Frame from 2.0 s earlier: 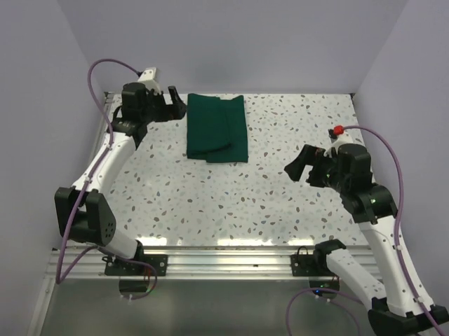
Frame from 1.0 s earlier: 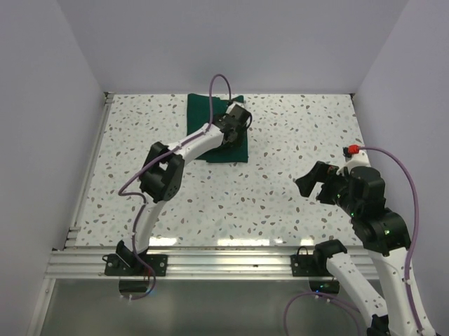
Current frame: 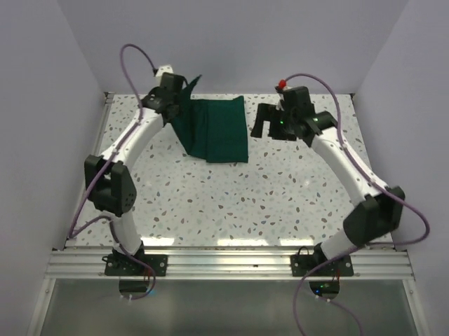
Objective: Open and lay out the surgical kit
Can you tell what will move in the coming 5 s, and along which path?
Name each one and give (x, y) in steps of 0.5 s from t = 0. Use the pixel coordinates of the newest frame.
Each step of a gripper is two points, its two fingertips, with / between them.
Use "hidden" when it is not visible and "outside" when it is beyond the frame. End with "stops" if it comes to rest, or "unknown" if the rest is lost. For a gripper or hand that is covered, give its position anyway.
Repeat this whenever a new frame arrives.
green surgical cloth: (212, 127) (199, 129) (199, 129) (199, 129) (204, 129) (216, 131) (220, 132) stops
robot's left gripper: (168, 112)/(175, 111) (151, 154)/(174, 149) (145, 162)/(167, 156) (147, 163)/(169, 157) (150, 156)/(171, 150) (151, 148)/(171, 143) (153, 154)/(173, 150) (152, 157)/(173, 153) (150, 158)/(171, 155) (149, 159)/(170, 156) (149, 162)/(170, 159)
robot's right gripper: (252, 134)/(274, 136) (195, 143)/(216, 140) (201, 160)/(209, 158) (212, 155)/(212, 155) (270, 122)/(270, 122) (291, 158)/(311, 161) (284, 139)/(299, 144) (276, 125)/(285, 129) (287, 120)/(297, 124) (289, 123)/(292, 124) (294, 123)/(294, 123)

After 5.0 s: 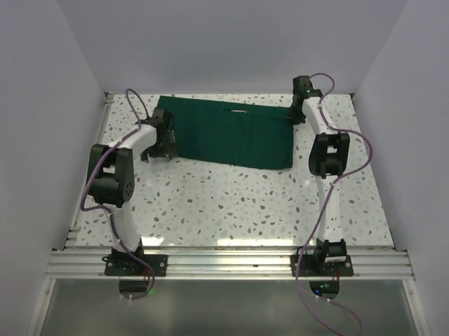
green surgical cloth: (222, 132) (224, 132) (224, 132) (224, 132) (224, 132) (224, 132) (224, 133) (224, 133) (225, 135) (218, 171) (217, 182)
steel instrument tray: (222, 125) (223, 125) (223, 125) (223, 125) (223, 125) (223, 125) (223, 125) (223, 125) (223, 125) (226, 135) (227, 138)
steel scalpel handle: hidden hidden hidden hidden hidden hidden hidden hidden (243, 127) (246, 137) (247, 140)
steel scalpel handle: hidden hidden hidden hidden hidden hidden hidden hidden (242, 127) (245, 137) (246, 140)
robot's left gripper: (149, 161)/(170, 158) (150, 164)/(170, 161) (148, 165)/(169, 163) (148, 166)/(169, 164) (148, 166)/(169, 163) (151, 154)/(172, 150) (152, 159)/(173, 155) (150, 157)/(171, 153) (145, 149)/(168, 143) (134, 149)/(158, 138) (134, 168)/(157, 155)
robot's right gripper: (293, 123)/(294, 124) (297, 116)/(302, 118) (296, 121)/(301, 123) (294, 126)/(296, 127) (295, 126)/(295, 126) (294, 118)/(294, 118) (291, 136)/(291, 136) (263, 147)/(263, 147) (258, 161)/(258, 161) (287, 227)/(293, 226) (277, 213)/(303, 213)

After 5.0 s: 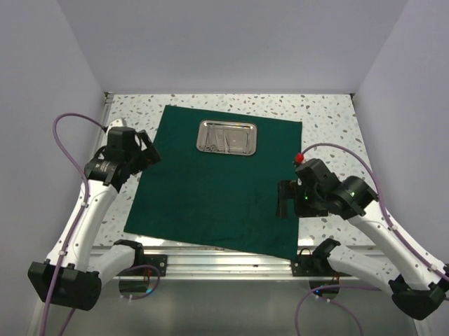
green surgical cloth: (217, 182) (217, 182) (217, 182) (217, 181) (224, 175) stops
robot's left gripper: (134, 168)/(157, 155) (139, 144)/(161, 137) (139, 143)/(158, 136) (151, 140)/(156, 138) (151, 136)/(151, 136) (146, 137)/(147, 137) (134, 137)/(151, 129) (139, 155)/(154, 147) (137, 158)/(153, 150) stops
robot's right gripper: (277, 213)/(303, 213) (280, 153)/(303, 162) (285, 130)/(305, 139) (294, 136)/(295, 136) (284, 121)/(284, 121) (288, 120)/(294, 123) (276, 108)/(289, 115) (243, 115)/(252, 118) (242, 128)/(250, 129) (242, 134)/(250, 135) (244, 136)/(250, 137)

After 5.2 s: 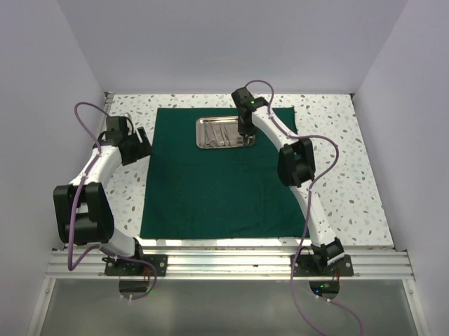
steel scalpel handle: (246, 132) (246, 132) (246, 132) (247, 132) (255, 135) (271, 166) (282, 194) (282, 198) stops
robot's left gripper: (136, 159)/(153, 153) (137, 160)/(153, 153) (137, 162)/(153, 155) (137, 162)/(153, 155) (140, 161)/(155, 155) (139, 163)/(156, 156) (135, 151)/(156, 142) (143, 154)/(162, 146) (143, 153)/(161, 144) (144, 158)/(162, 150) (144, 158)/(162, 149)
robot's right gripper: (245, 137)/(247, 137) (245, 137)/(251, 137) (247, 139)/(249, 139) (248, 139)/(250, 139) (251, 130)/(253, 130) (276, 172)/(278, 172) (278, 204)/(284, 204) (257, 158)/(280, 161) (233, 126)/(251, 127) (238, 138)/(249, 138) (243, 141)/(252, 141)

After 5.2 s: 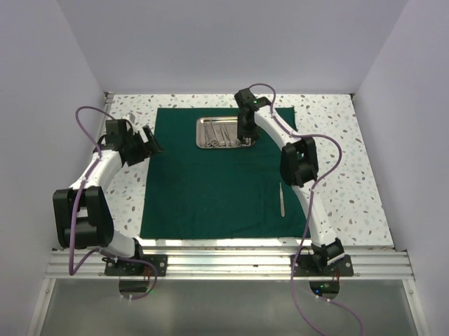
robot's left gripper: (144, 158)/(162, 150) (143, 160)/(161, 152) (143, 161)/(161, 153) (145, 164)/(162, 156) (145, 164)/(163, 156) (144, 162)/(162, 154) (144, 164)/(162, 156) (144, 166)/(161, 158) stops

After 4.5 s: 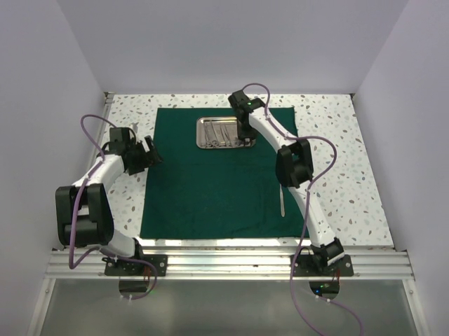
steel scalpel handle: (245, 133) (245, 133) (245, 133) (245, 133) (245, 133) (245, 133) (246, 133) hidden hidden (278, 196) (278, 203)
robot's right gripper: (246, 142)/(251, 142) (248, 142)/(249, 142) (247, 141)/(248, 141) (249, 144)/(250, 144) (243, 143)/(250, 143) (245, 142)/(247, 142) (247, 142)/(248, 142) (258, 138)/(258, 138) (269, 149)/(269, 149) (282, 206)/(282, 206) (258, 186)/(282, 183)

